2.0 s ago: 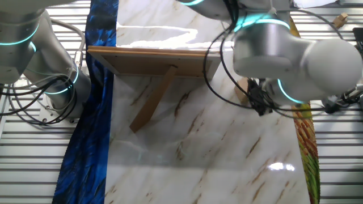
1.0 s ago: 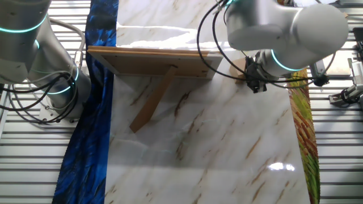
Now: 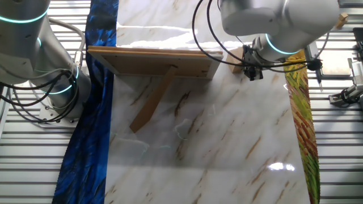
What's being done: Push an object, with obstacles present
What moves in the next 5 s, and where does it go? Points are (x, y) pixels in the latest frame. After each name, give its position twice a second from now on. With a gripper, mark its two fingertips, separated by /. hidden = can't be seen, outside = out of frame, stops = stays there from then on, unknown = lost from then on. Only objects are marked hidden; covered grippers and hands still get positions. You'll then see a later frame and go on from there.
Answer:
wooden block: (235, 60) (235, 60) (236, 60) (236, 60) (234, 56) (232, 52) (230, 48) (219, 42) (211, 40) stops
gripper: (243, 71)/(243, 71) (243, 71)/(243, 71) (243, 71)/(243, 71) (244, 71)/(244, 71) (243, 71)/(243, 71) (245, 68)/(245, 68) (240, 54)/(240, 54) (230, 46)/(230, 46) (223, 43)/(223, 43) (220, 40)/(220, 40) (220, 40)/(220, 40)

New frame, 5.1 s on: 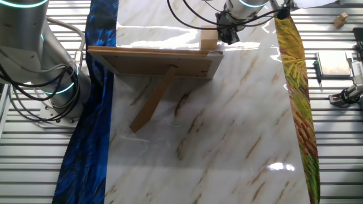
wooden block: (209, 39) (209, 39) (209, 39) (209, 39) (209, 39) (204, 38) (193, 36) (186, 35) (186, 36) (186, 35) (184, 34)
gripper: (220, 40)/(220, 40) (220, 40)/(220, 40) (220, 40)/(220, 40) (220, 40)/(220, 40) (222, 41)/(222, 41) (214, 39)/(214, 39) (198, 34)/(198, 34) (199, 34)/(199, 34) (204, 38)/(204, 38) (197, 40)/(197, 40) (188, 41)/(188, 41)

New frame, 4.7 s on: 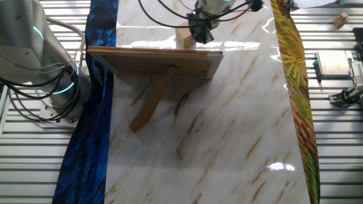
wooden block: (185, 35) (183, 33) (181, 31) (180, 27) (179, 25) stops
gripper: (191, 41)/(191, 41) (187, 41)/(187, 41) (184, 37)/(184, 37) (185, 34)/(185, 34) (186, 32)/(186, 32) (186, 31)/(186, 31) (186, 31)/(186, 31) (186, 32)/(186, 32) (186, 32)/(186, 32) (187, 32)/(187, 32) (204, 39)/(204, 39)

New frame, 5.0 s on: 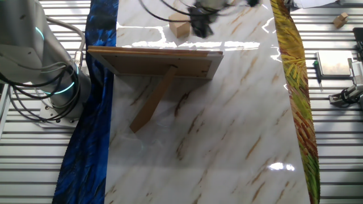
gripper: (199, 37)/(199, 37) (220, 45)/(220, 45) (219, 43)/(219, 43) (223, 47)/(223, 47) (244, 61)/(244, 61) (247, 64)/(247, 64) (248, 63)/(248, 63) (256, 79)/(256, 79) (250, 96)/(250, 96) stops

